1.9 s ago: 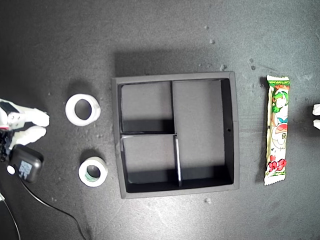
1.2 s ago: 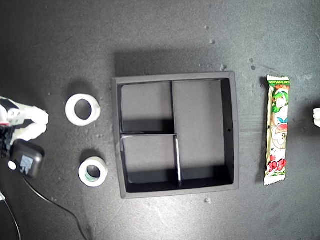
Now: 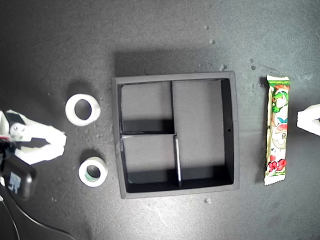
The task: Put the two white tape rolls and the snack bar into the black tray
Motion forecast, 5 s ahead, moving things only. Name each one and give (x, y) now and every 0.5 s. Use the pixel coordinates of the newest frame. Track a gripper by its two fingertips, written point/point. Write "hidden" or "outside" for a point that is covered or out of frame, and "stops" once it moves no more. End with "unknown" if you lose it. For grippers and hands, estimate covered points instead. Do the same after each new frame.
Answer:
larger white tape roll: (83, 109) (83, 109) (94, 109) (94, 109) (94, 109) (94, 109) (93, 109) (93, 109) (89, 107) (80, 105) (85, 106)
robot's left gripper: (64, 142)/(64, 142) (61, 131)/(63, 125) (66, 126)/(69, 119) (75, 129)/(78, 123) (83, 120)/(87, 114) (88, 121)/(93, 114) (81, 127)/(88, 120) (85, 127)/(93, 118) (83, 118)/(85, 115) (75, 114)/(76, 113) (80, 117)/(81, 116)
robot's right gripper: (297, 123)/(297, 123) (307, 144)/(307, 144) (300, 157)/(300, 155) (294, 156)/(293, 153) (287, 161)/(283, 157) (291, 153)/(286, 148) (293, 150)/(288, 143) (293, 149)/(288, 143) (302, 140)/(294, 132) (294, 137)/(282, 129) (279, 134)/(270, 129)

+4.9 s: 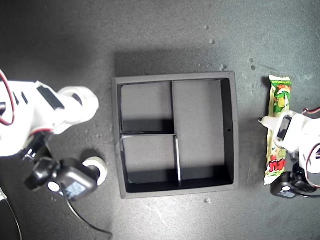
larger white tape roll: (78, 105) (109, 110) (137, 114) (152, 116) (150, 117) (146, 117) (143, 117) stops
wrapped snack bar: (278, 130) (278, 151) (268, 171) (228, 180) (218, 170) (213, 155) (208, 141) (207, 138) stops
robot's left gripper: (74, 117)/(75, 116) (106, 124)/(107, 123) (127, 126)/(129, 125) (138, 130)/(139, 129) (133, 128)/(139, 123) (120, 126)/(131, 115) (70, 190)/(80, 182) (79, 195)/(88, 188) (81, 193)/(90, 186) (81, 190)/(90, 183) (83, 188)/(92, 181)
robot's right gripper: (283, 132)/(272, 126) (283, 145)/(278, 143) (269, 172)/(264, 171) (215, 181)/(210, 182) (214, 171)/(204, 172) (230, 164)/(209, 165) (275, 137)/(275, 137) outside outside outside outside

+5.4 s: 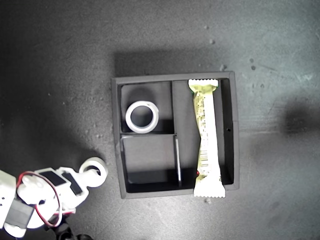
smaller white tape roll: (93, 172) (87, 169) (79, 166) (106, 179) (135, 177) (150, 171) (144, 170) (139, 169) stops
robot's left gripper: (82, 182)/(91, 175) (78, 172)/(86, 164) (78, 172)/(79, 171) (101, 184)/(102, 183) (140, 186)/(141, 185) (138, 179)/(140, 178) (132, 179)/(143, 171) (51, 145)/(52, 143) (38, 130)/(38, 130) (44, 125)/(44, 124) (42, 123)/(42, 123)
robot's right gripper: outside outside (312, 128)/(312, 128) (309, 118)/(309, 118) (309, 118)/(309, 118) (310, 119)/(310, 119) (310, 120)/(310, 120) (315, 119)/(315, 114) (317, 108)/(317, 107) stops

